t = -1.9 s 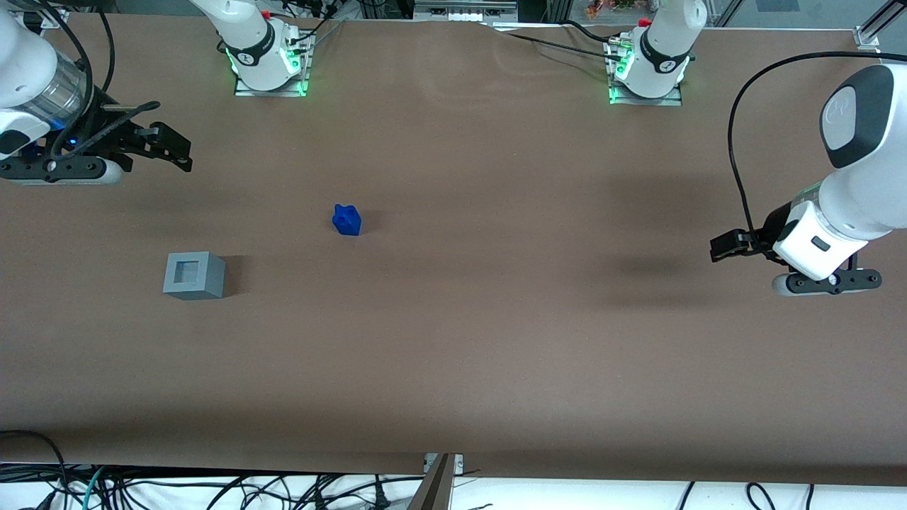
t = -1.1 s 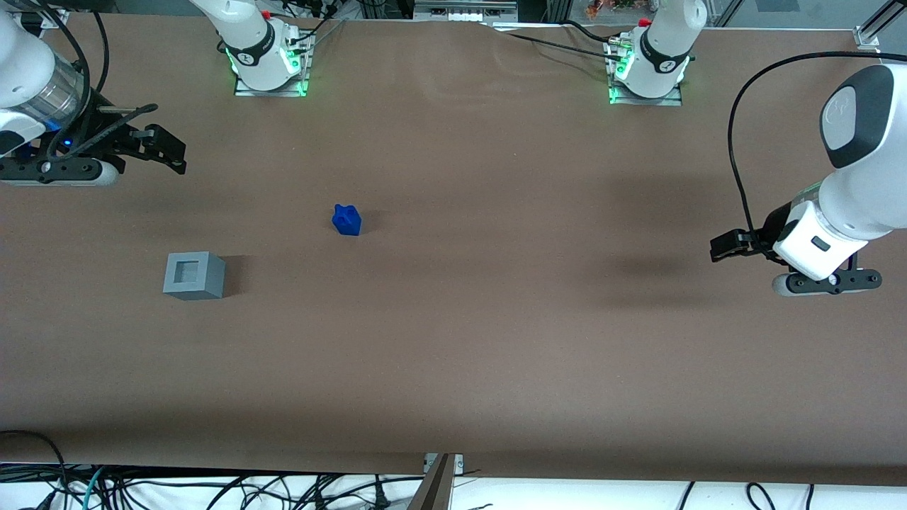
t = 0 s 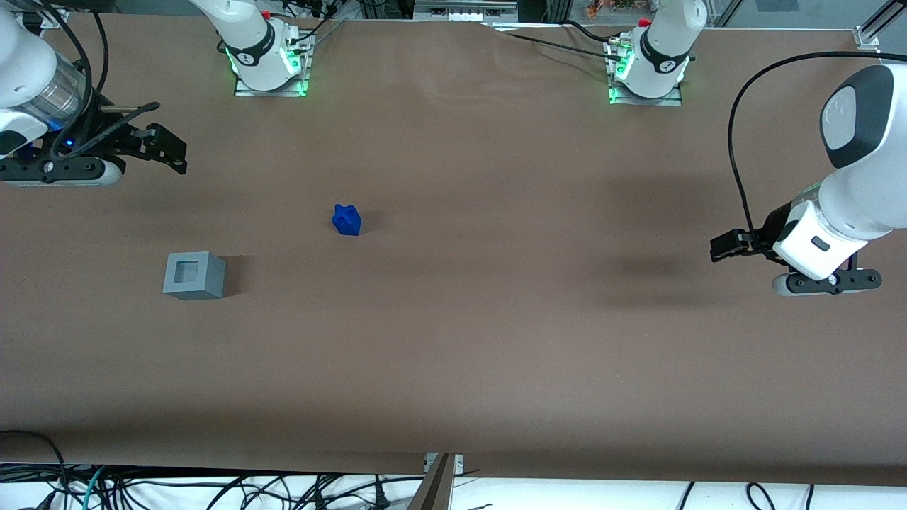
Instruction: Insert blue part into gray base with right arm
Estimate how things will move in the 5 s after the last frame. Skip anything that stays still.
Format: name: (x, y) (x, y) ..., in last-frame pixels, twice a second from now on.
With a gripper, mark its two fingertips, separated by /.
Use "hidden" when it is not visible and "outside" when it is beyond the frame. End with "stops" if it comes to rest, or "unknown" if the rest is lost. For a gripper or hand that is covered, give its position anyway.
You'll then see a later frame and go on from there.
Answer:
gripper: (126, 170)/(181, 169) (126, 171)/(181, 169) (127, 172)/(183, 167) (136, 172)/(192, 166) (169, 185)/(221, 182) (230, 199)/(277, 201) (290, 209)/(330, 214) (314, 217)/(350, 225) (321, 216)/(357, 225) stops

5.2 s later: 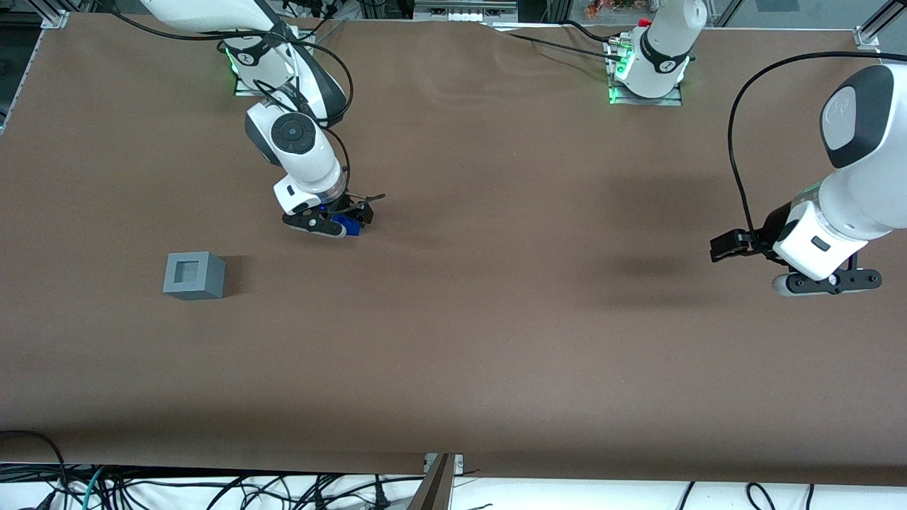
blue part: (347, 220) (347, 220) (347, 220) (347, 220) (322, 227) (285, 237) (238, 248) (191, 259) (171, 264) stops
gripper: (329, 217)/(363, 224) (332, 218)/(364, 224) (337, 219)/(362, 224) (340, 221)/(359, 224) (317, 228)/(338, 231) (257, 238)/(279, 238) (168, 238)/(192, 236) (155, 258)/(178, 257) (155, 265)/(178, 264) stops

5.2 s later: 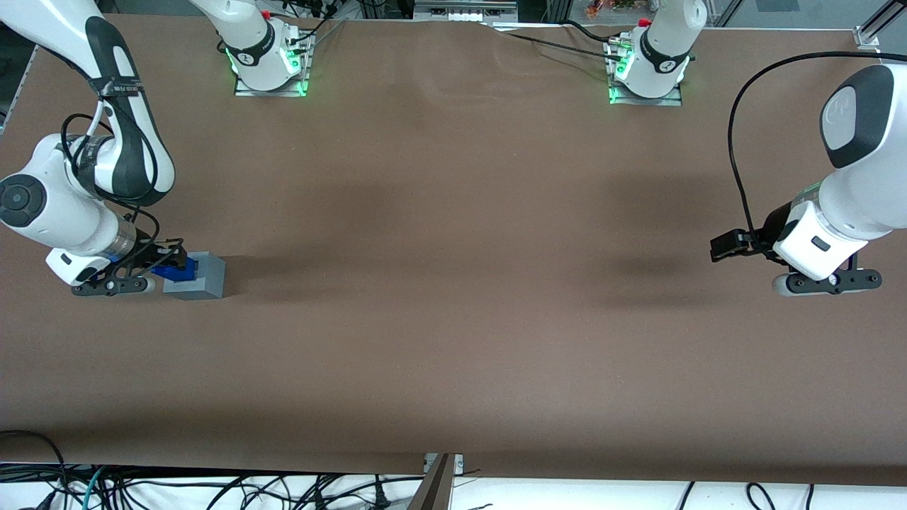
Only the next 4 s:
gripper: (161, 269)/(183, 267) (162, 269)/(184, 268) (164, 270)/(186, 269) (167, 272)/(189, 270) (154, 273)/(195, 270) (139, 272)/(185, 266) (92, 213)/(146, 207) (78, 183)/(134, 176) (81, 185)/(137, 177)

